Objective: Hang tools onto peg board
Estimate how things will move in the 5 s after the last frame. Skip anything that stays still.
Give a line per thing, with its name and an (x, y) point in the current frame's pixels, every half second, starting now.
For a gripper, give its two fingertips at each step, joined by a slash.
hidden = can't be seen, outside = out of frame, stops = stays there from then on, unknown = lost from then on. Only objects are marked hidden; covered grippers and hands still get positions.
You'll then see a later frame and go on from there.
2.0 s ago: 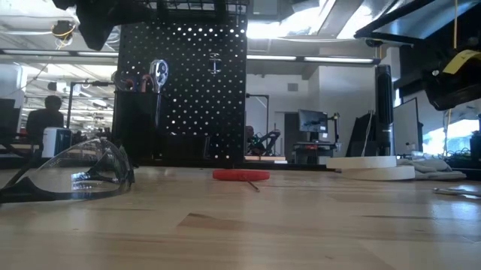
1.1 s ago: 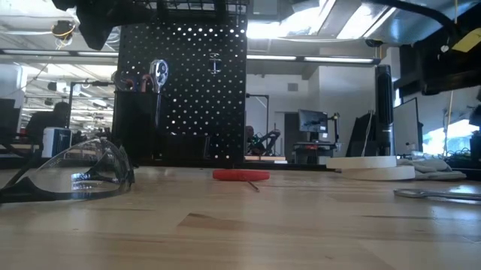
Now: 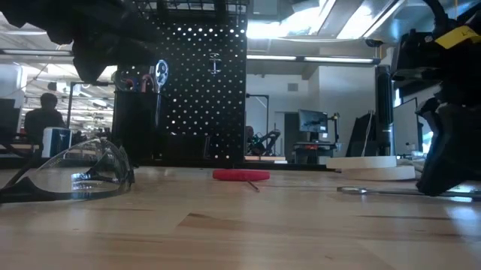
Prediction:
silver combination wrench: (419, 193) (424, 194) (424, 195) (399, 195) (346, 194) (345, 196) (343, 196) (341, 196) (341, 196) (345, 197) (346, 197)
robot's left gripper: (161, 68)/(162, 51) (160, 69)/(160, 51) (159, 69)/(157, 50) (158, 68)/(156, 49) (188, 84)/(185, 66) (267, 114)/(273, 103) (336, 167)/(341, 166) (316, 220)/(317, 225) (323, 224)/(323, 225) (335, 189)/(335, 189) (258, 187)/(258, 187)
robot's right gripper: (427, 194)/(426, 193) (452, 176)/(434, 172) (463, 222)/(451, 218) (427, 220)/(424, 218) (360, 196)/(360, 196) (359, 95)/(358, 96) outside (425, 8)/(423, 10) (422, 12)/(421, 14) (426, 26)/(425, 28) (458, 124)/(428, 131)

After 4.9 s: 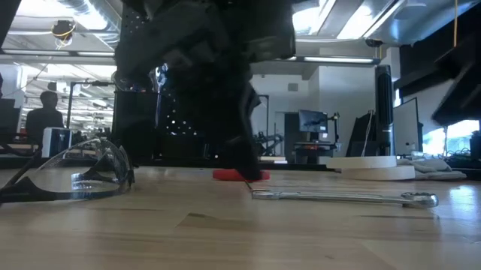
silver combination wrench: (346, 197) (346, 197) (344, 194) (342, 191) (341, 191) (341, 191) (341, 191) (322, 138) (290, 78) (218, 6) hidden
robot's left gripper: (261, 186)/(261, 186) (272, 179)/(272, 179) (235, 190)/(235, 190) (236, 188)/(236, 188) (249, 175)/(241, 187) (284, 174)/(279, 200) (282, 188)/(279, 204) (280, 193)/(280, 194) (249, 98)/(249, 98) (225, 14)/(225, 14) outside
robot's right gripper: (463, 109)/(437, 117) (446, 135)/(417, 140) (416, 188)/(413, 187) (421, 210)/(421, 209) (424, 213)/(423, 213) (423, 213)/(422, 213) (421, 213)/(421, 212) (419, 206)/(418, 205) (460, 127)/(428, 132) (315, 8)/(308, 36) outside

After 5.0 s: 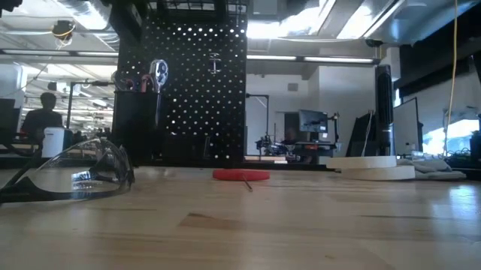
silver combination wrench: hidden hidden hidden (232, 32) (231, 33) (231, 34) (172, 8) (136, 30) (139, 46) (148, 75) (150, 96)
robot's left gripper: outside outside outside outside (264, 4)/outside outside outside (158, 3)/(158, 3) (151, 40)/(151, 40) (163, 48)/(164, 47) (164, 75)/(165, 75)
robot's right gripper: outside outside outside outside/(230, 3) outside/(230, 1) outside/(230, 3) outside outside outside outside outside

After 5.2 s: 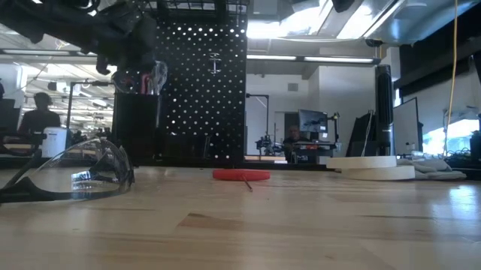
red T-handle hex key: (241, 177) (241, 177) (241, 177) (241, 177) (241, 177) (241, 177) (241, 177) (241, 177) (241, 177) (239, 177) (240, 165)
robot's left gripper: (163, 76)/(166, 75) (162, 51)/(167, 49) (154, 26)/(152, 19) (178, 26)/(176, 13) (191, 75)/(191, 65) (207, 88)/(209, 81) (210, 85)/(214, 77) (215, 149)/(220, 147) (210, 178)/(215, 178) (211, 177)/(215, 178) (209, 168)/(213, 166)
robot's right gripper: outside outside outside outside (304, 27)/(300, 43) (292, 65)/(287, 80) (292, 77)/(286, 83) (288, 134)/(282, 134) (253, 179)/(252, 175) (251, 192)/(250, 190) (251, 183)/(251, 182)

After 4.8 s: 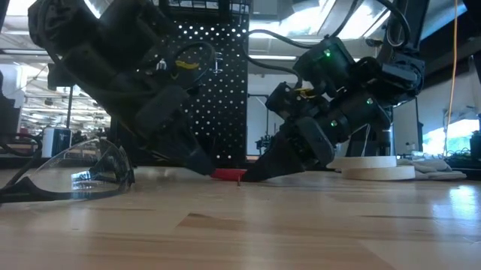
red T-handle hex key: (238, 177) (243, 148) (244, 102) (233, 68) (228, 66) (227, 46) (227, 40) (227, 45) (227, 45) (235, 30) (242, 27)
robot's left gripper: (210, 178)/(215, 178) (203, 127)/(206, 120) (213, 110)/(222, 94) (226, 90)/(235, 65) (233, 74)/(236, 65) (231, 54)/(232, 48) (234, 37)/(234, 31) (234, 36)/(234, 31) (233, 41)/(234, 32) (190, 35)/(190, 20) (177, 34)/(176, 20)
robot's right gripper: (251, 192)/(251, 191) (255, 160)/(255, 159) (255, 102)/(253, 102) (239, 64)/(239, 63) (237, 63)/(237, 61) (270, 17)/(265, 35) (258, 7)/(253, 33) (240, 10)/(239, 22) (238, 27)/(237, 33) (247, 15)/(248, 19) (259, 11)/(261, 14)

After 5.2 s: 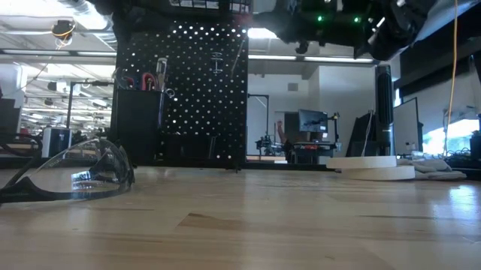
red T-handle hex key: (243, 32) (241, 47) (233, 42) (218, 40) (209, 48) (211, 59) (211, 61) (205, 53) (202, 54) (185, 47) (171, 41)
robot's left gripper: (176, 36)/(176, 22) (176, 36)/(176, 22) (176, 36)/(176, 22) (181, 27)/(181, 12) (187, 39)/(187, 24) (190, 34)/(189, 16) (202, 55)/(202, 39) (210, 55)/(211, 43) (211, 52)/(211, 48) (205, 49)/(205, 45) (169, 31)/(168, 28)
robot's right gripper: (256, 17)/(258, 20) (252, 35)/(254, 38) (245, 29)/(246, 32) (227, 23)/(227, 27) (220, 26)/(220, 30) (220, 35)/(220, 39) (220, 40)/(220, 43) (215, 29)/(215, 33) (215, 28)/(215, 33) (216, 23)/(215, 31) (241, 4)/(237, 24)

